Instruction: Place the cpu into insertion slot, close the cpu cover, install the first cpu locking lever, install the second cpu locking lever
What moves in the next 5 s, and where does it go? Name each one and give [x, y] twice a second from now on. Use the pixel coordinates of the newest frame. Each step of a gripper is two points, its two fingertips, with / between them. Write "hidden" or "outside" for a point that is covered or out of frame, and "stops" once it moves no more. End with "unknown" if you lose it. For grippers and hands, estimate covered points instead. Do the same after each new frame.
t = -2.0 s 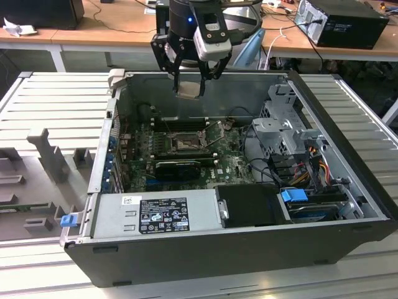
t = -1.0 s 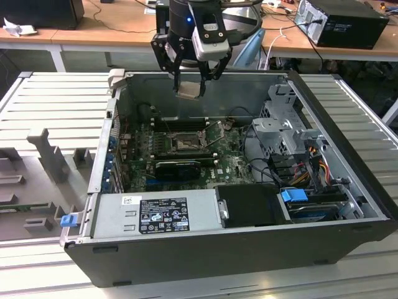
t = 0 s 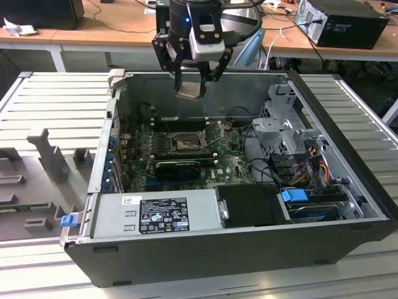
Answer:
gripper: [200, 95]/[180, 90] [201, 95]/[180, 90] [201, 96]/[180, 90] [201, 96]/[181, 90] [201, 96]/[182, 90] [201, 96]/[182, 90] [202, 97]/[183, 90] [202, 98]/[184, 90] [202, 98]/[185, 89] [202, 99]/[186, 89] [202, 100]/[188, 90]

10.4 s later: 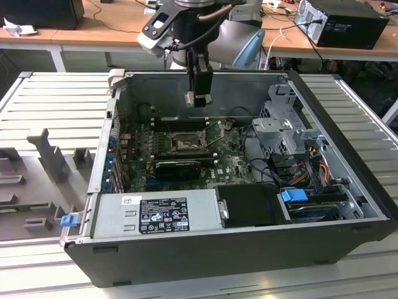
square silver CPU: [198, 98] [198, 99] [198, 101] [198, 103] [198, 105] [197, 106] [197, 108] [197, 109] [197, 111] stops
gripper: [199, 107]/[195, 93] [198, 108]/[196, 94] [198, 110]/[197, 97] [197, 112]/[196, 98] [197, 113]/[196, 100] [197, 114]/[196, 101] [197, 115]/[196, 102] [196, 117]/[195, 104] [196, 119]/[195, 106] stops

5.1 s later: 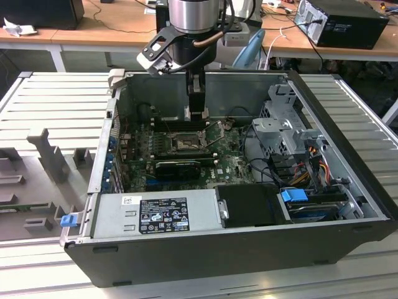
square silver CPU: [197, 113] [195, 117] [194, 119] [194, 120] [193, 121] [193, 124] [193, 126] [193, 130] stops
gripper: [196, 121]/[195, 108] [194, 126]/[193, 112] [193, 127]/[192, 114] [193, 128]/[191, 115] [193, 129]/[191, 116] [193, 131]/[191, 117] [192, 135]/[191, 121] [192, 139]/[190, 126] stops

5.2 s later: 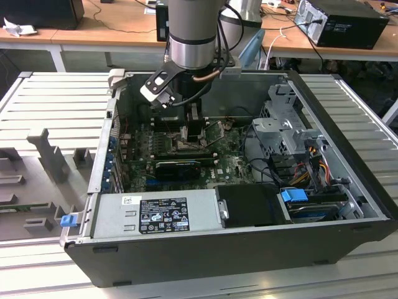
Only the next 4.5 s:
gripper: [192, 141]/[190, 128] [193, 142]/[191, 128] [194, 141]/[192, 128] [193, 141]/[191, 128] [188, 143]/[186, 130] [186, 145]/[185, 132] [187, 146]/[185, 134] [187, 148]/[186, 136] stops

